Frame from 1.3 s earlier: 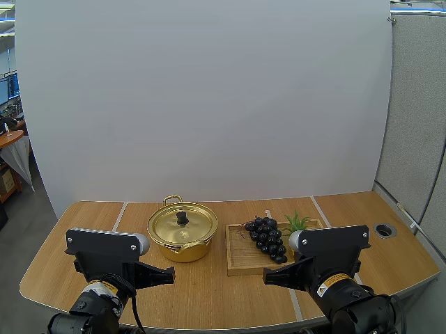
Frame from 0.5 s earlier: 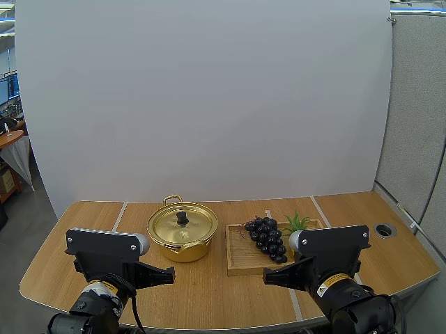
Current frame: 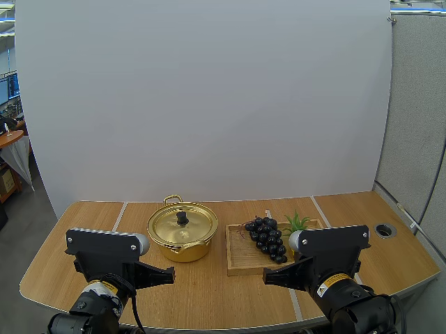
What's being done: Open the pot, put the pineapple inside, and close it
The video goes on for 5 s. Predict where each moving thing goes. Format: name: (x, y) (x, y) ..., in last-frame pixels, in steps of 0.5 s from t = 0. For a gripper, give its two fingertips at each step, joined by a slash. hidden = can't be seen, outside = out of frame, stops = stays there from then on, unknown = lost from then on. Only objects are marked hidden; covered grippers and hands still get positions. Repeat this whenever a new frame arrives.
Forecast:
left gripper: (173, 277)/(173, 272) (173, 277)/(173, 272) (173, 277)/(173, 272) (173, 276)/(173, 271) (170, 265)/(170, 260) (160, 241)/(161, 234) (156, 218)/(157, 210) (170, 208)/(171, 202) (174, 210)/(163, 194) (176, 220)/(167, 199) (182, 219)/(177, 199)
right gripper: (265, 278)/(265, 273) (265, 278)/(265, 273) (265, 278)/(265, 273) (265, 278)/(265, 273) (268, 272)/(268, 266) (278, 241)/(278, 234) (285, 215)/(284, 207) (273, 212)/(273, 206) (268, 212)/(268, 206) (268, 212)/(277, 200) (268, 212)/(284, 196)

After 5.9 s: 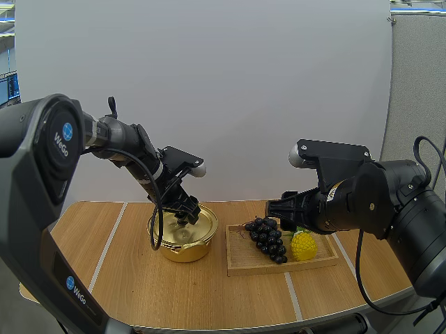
gold pot lid with black knob: (183, 223) (183, 223) (184, 223) (183, 191) (167, 105) (151, 42) (149, 26) stops
left gripper: (192, 220)/(185, 208) (190, 225)/(184, 212) (185, 219)/(184, 213) (184, 187)/(182, 181) (169, 101)/(167, 95) (152, 38)/(150, 33) (149, 23)/(147, 17) stops
right gripper: (268, 212)/(284, 196) (268, 212)/(284, 196) (268, 212)/(284, 196) (268, 212)/(284, 196) (268, 212)/(284, 196) (267, 206)/(282, 190) (266, 204)/(281, 188) (270, 208)/(285, 193) (276, 213)/(293, 200) (275, 209)/(295, 197) (278, 210)/(301, 200)

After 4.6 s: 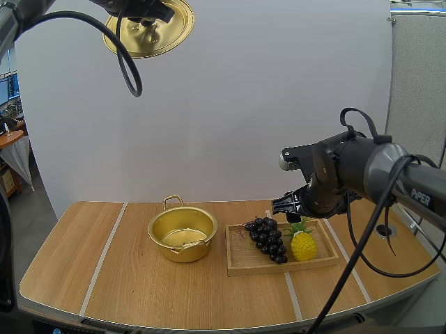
yellow toy pineapple: (302, 240) (302, 240) (302, 240) (302, 240) (302, 240) (302, 240) (302, 240) (302, 240) (301, 241) (300, 236) (292, 202)
right gripper: (275, 209)/(295, 198) (279, 211)/(302, 201) (279, 218)/(308, 210) (281, 227)/(312, 220) (283, 236)/(315, 230) (284, 239)/(316, 233) (284, 241)/(317, 235) (286, 244)/(317, 239) (287, 246)/(315, 242) (288, 241)/(313, 237) (280, 208)/(305, 204)

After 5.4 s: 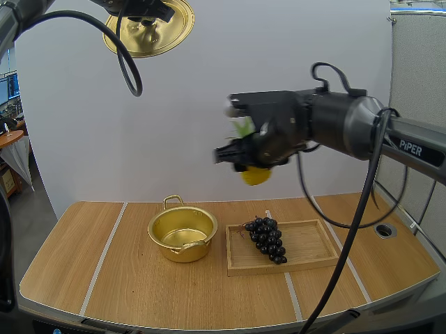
yellow toy pineapple: (252, 159) (195, 177) (184, 201) (185, 220) (186, 232) stops
right gripper: (238, 166)/(267, 160) (183, 184)/(210, 179) (174, 209)/(198, 203) (175, 226)/(198, 221) (175, 237)/(201, 230) (170, 226)/(200, 216) (171, 189)/(196, 176) (198, 163)/(212, 140) (259, 194)/(271, 166) (268, 220)/(273, 203) (275, 241)/(275, 233)

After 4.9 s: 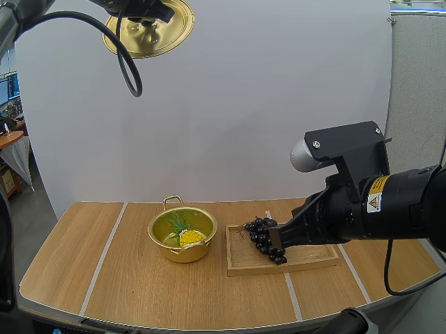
gold pot lid with black knob: (149, 26) (149, 28) (151, 57) (166, 148) (172, 201) (177, 214) (182, 222) stops
left gripper: (149, 23)/(147, 17) (149, 25)/(147, 19) (153, 51)/(151, 46) (167, 143)/(167, 137) (172, 198)/(173, 191) (177, 211)/(178, 205) (182, 220)/(183, 214) (185, 222)/(184, 208) (183, 151)/(179, 130) (168, 77)/(178, 50) (155, 141)/(171, 120)

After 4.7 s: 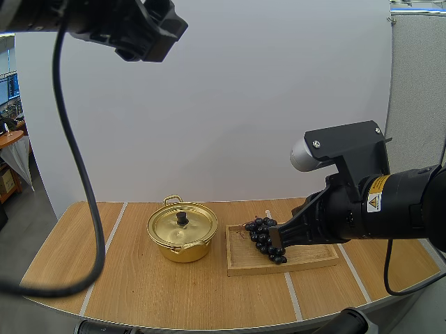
left gripper: (160, 56)/(180, 26) (152, 198)/(164, 182) (155, 199)/(158, 185) (159, 202)/(161, 191) (163, 231)/(164, 223) (167, 261)/(167, 255) (170, 270)/(170, 264) (171, 275)/(171, 270) stops
right gripper: (275, 241)/(275, 233) (272, 230)/(270, 221) (298, 163)/(299, 154) (299, 181)/(300, 172) (285, 226)/(286, 218) (272, 270)/(272, 265) (273, 276)/(273, 270) stops

